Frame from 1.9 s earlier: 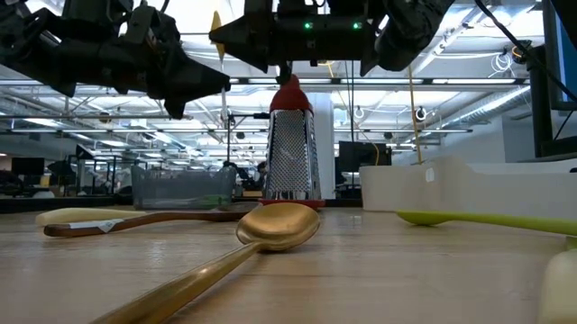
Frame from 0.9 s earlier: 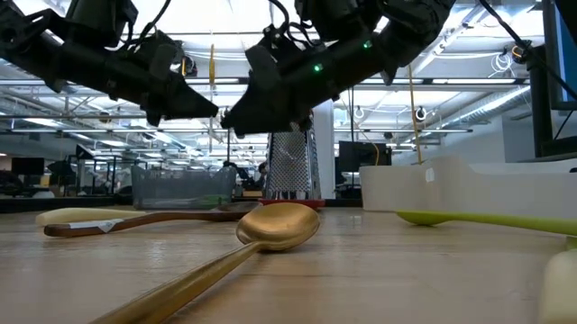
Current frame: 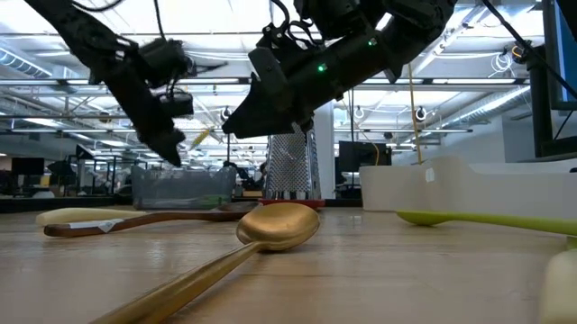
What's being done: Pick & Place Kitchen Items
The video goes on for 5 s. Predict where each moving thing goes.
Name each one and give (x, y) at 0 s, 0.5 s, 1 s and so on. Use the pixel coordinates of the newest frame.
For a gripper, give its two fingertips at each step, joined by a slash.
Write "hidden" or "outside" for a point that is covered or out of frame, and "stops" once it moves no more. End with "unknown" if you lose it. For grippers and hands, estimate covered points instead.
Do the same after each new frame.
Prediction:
small knife with yellow handle: (185, 153) (185, 175) (195, 197) stops
knife with cream handle: (132, 215) (132, 215) (132, 215) (132, 215) (132, 215) (132, 215) (132, 215) (132, 215) (133, 215) (141, 213) (156, 197)
robot's left gripper: (181, 165)/(182, 166) (174, 189)/(175, 190) (177, 185)/(180, 190) (181, 182)/(185, 186) (207, 138)/(211, 136) (196, 150)/(199, 146) (155, 178)/(159, 173) (133, 197)/(138, 194) (124, 212)/(125, 209) (118, 234)/(117, 236) (144, 216)/(144, 217)
robot's right gripper: (231, 127)/(242, 133) (231, 127)/(242, 133) (231, 127)/(242, 133) (231, 127)/(242, 133) (241, 141)/(255, 150) (280, 182)/(291, 188) (292, 189)/(302, 194) (292, 189)/(301, 194) (291, 188)/(301, 193) (290, 185)/(299, 191) (289, 183)/(297, 187)

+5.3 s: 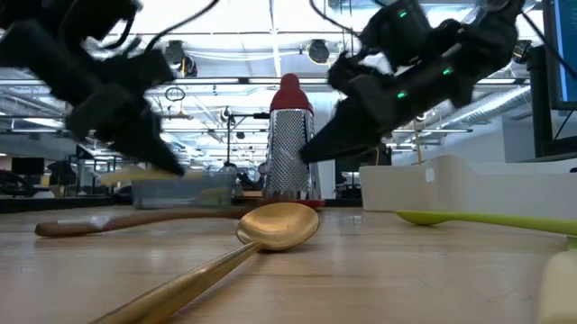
knife with cream handle: (171, 175) (245, 86) (343, 83) (370, 109) (382, 151) (384, 165) (386, 176) stops
robot's left gripper: (186, 173)/(185, 173) (258, 84)/(258, 84) (349, 82)/(349, 83) (375, 107)/(376, 109) (373, 147)/(373, 150) (386, 150)/(385, 153) (379, 161)/(378, 168) (383, 145)/(385, 155) (355, 78)/(358, 81) (281, 47)/(283, 41) (237, 75)/(236, 69)
robot's right gripper: (305, 152)/(307, 157) (387, 132)/(384, 138) (425, 111)/(415, 122) (439, 108)/(424, 118) (439, 108)/(424, 118) (439, 108)/(424, 118) (440, 110)/(425, 120) (440, 110)/(424, 120) (439, 109)/(424, 119) (426, 97)/(412, 105) (450, 54)/(422, 67)

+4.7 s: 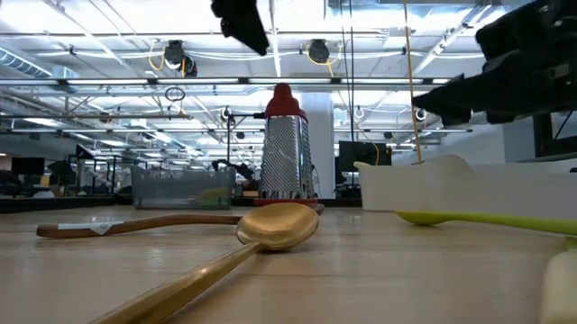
knife with cream handle: (562, 284) (562, 284) (562, 284) (562, 284) (511, 242) (448, 189) (402, 145) (381, 117) (361, 89) (372, 127) (383, 134)
robot's left gripper: (267, 55)/(268, 49) (206, 79)/(205, 75) (186, 90)/(183, 84) (193, 79)/(191, 72) (194, 79)/(191, 72) (194, 79)/(192, 72) (194, 79)/(191, 72) (195, 78)/(191, 72) (200, 74)/(199, 68) (203, 77)/(203, 71) (206, 82)/(208, 77)
robot's right gripper: (430, 88)/(414, 97) (427, 55)/(398, 70) outside/(390, 8) outside/(471, 188) outside (485, 255)/(448, 252) (366, 95)/(350, 101) (334, 53)/(330, 58) (343, 89)/(342, 89) (362, 126)/(362, 126) (371, 133)/(371, 133)

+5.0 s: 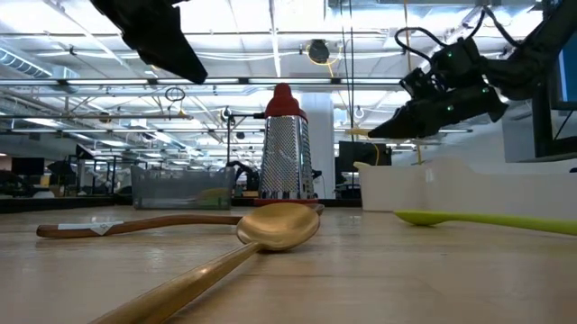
knife with cream handle: (383, 134) (380, 153) (380, 168) (382, 176) stops
robot's left gripper: (206, 82)/(208, 77) (207, 83)/(209, 79) (207, 83)/(209, 79) (207, 83)/(209, 79) (207, 83)/(209, 79) (212, 79)/(214, 74) (222, 74)/(226, 69) stops
robot's right gripper: (371, 133)/(371, 133) (368, 148)/(368, 148) (366, 155)/(366, 156) (365, 152)/(366, 154) (356, 105)/(356, 108) outside outside (457, 79)/(464, 117) outside outside outside

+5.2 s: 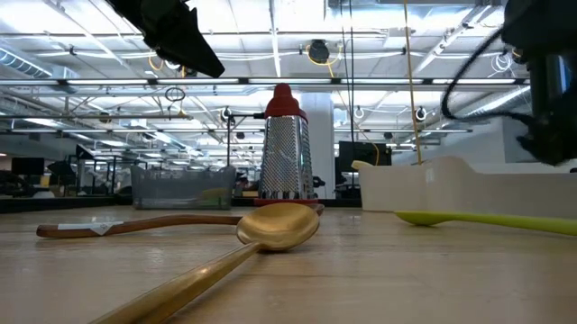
long knife with cream handle: hidden (499, 150) (430, 94) (376, 48) (363, 42) (350, 50) (349, 49) (349, 47) (348, 45) (346, 34) (332, 24)
robot's left gripper: (222, 75)/(225, 72) (222, 75)/(225, 72) (222, 75)/(225, 72) (222, 76)/(226, 71) (245, 53)/(248, 44) (271, 63)/(277, 52) (305, 72)/(313, 59) (317, 91)/(324, 79) (334, 48)/(338, 30) (332, 59)/(337, 46) (332, 63)/(337, 50)
robot's right gripper: outside (511, 148)/(514, 152) (417, 86)/(418, 92) (371, 54)/(371, 59) (359, 36)/(357, 41) (345, 57)/(344, 60) (344, 55)/(342, 58) (343, 52)/(342, 55) (343, 50)/(342, 53) (343, 32)/(341, 36) (332, 11)/(331, 16)

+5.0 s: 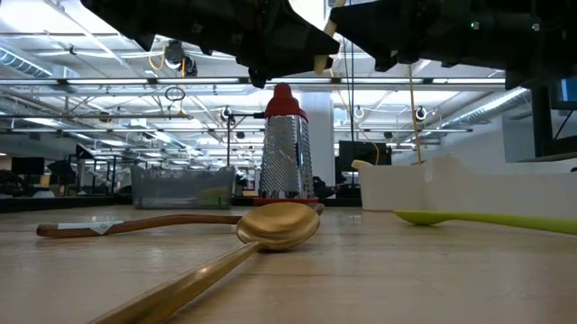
long knife with cream handle: (332, 24) (331, 27) (331, 30) (334, 29) (344, 24) (355, 42) (369, 75) (383, 109) (356, 108) (329, 108) (326, 115)
robot's left gripper: (332, 63)/(337, 50) (333, 59)/(335, 53) (328, 71)/(331, 66) (324, 77)/(327, 73) (330, 65)/(333, 63) (332, 45)/(333, 46) (364, 87)/(366, 89) (343, 127)/(344, 130) (318, 118)/(319, 123) (279, 118)/(281, 122) (282, 125)/(282, 129)
robot's right gripper: (332, 11)/(331, 16) (327, 21)/(326, 27) (326, 44)/(324, 50) (343, 86)/(342, 90) (392, 95)/(386, 101) (432, 103)/(426, 113) (428, 88)/(422, 97) (420, 106)/(417, 110) (379, 98)/(377, 98) (323, 114)/(324, 106) (318, 106)/(320, 98)

